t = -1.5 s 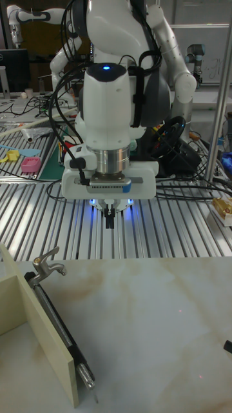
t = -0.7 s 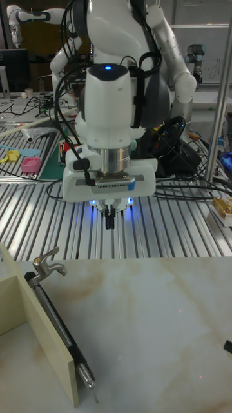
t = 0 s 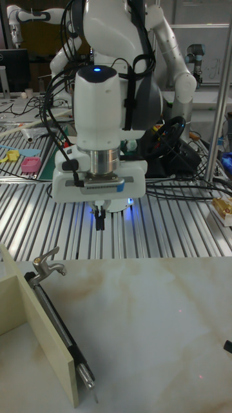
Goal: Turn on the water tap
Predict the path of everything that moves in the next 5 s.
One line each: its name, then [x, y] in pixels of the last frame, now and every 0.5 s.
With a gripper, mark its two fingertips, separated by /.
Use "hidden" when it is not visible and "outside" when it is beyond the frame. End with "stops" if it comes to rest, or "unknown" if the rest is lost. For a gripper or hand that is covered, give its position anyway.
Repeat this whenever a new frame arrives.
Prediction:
robot gripper: [98, 230]/[103, 230] [89, 237]/[94, 237] [80, 244]/[85, 244] [79, 248]/[84, 248] [78, 252]/[82, 252] [76, 256]/[81, 256] [76, 256]/[81, 256] [75, 257]/[80, 257] [73, 259]/[78, 259] [70, 260]/[75, 260] [72, 262]/[77, 262]

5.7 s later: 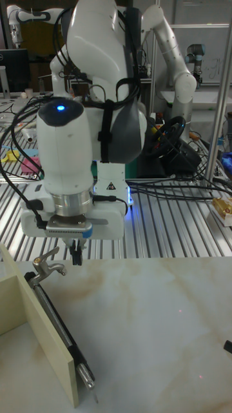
robot gripper: [75, 265]/[80, 265] [71, 265]/[75, 266] [67, 266]/[71, 267] [66, 265]/[71, 266] [66, 264]/[71, 264] [64, 263]/[69, 263] [61, 263]/[65, 263] [59, 260]/[64, 260] [56, 257]/[60, 257] [52, 256]/[57, 256] [49, 257]/[53, 257]

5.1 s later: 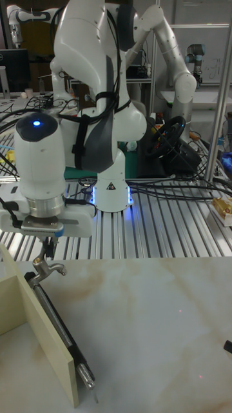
black C-clamp with steel screw: [62, 330] [62, 330] [62, 330] [62, 330] [62, 330] [62, 330] [62, 330] [65, 329] [70, 327] [74, 324] [68, 330]
robot gripper: [48, 257]/[52, 257] [48, 253]/[53, 254] [49, 248]/[54, 249] [46, 248]/[50, 249] [41, 249]/[46, 250] [38, 250]/[42, 250] [35, 251]/[39, 251] [33, 251]/[37, 251] stops

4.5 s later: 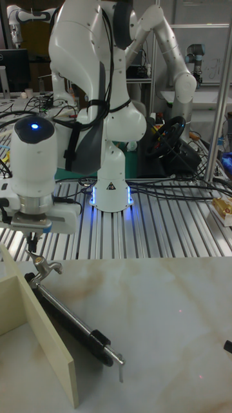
black C-clamp with steel screw: [74, 324] [68, 330] [66, 332] stops
robot gripper: [30, 252]/[34, 252] [32, 251]/[36, 252] [37, 249]/[41, 250] [45, 245]/[49, 245] [53, 237]/[57, 238] [61, 230]/[65, 231] [64, 224]/[69, 224] [61, 219]/[66, 219] [65, 218]/[70, 219] [74, 220]/[79, 221] [81, 221]/[86, 222]

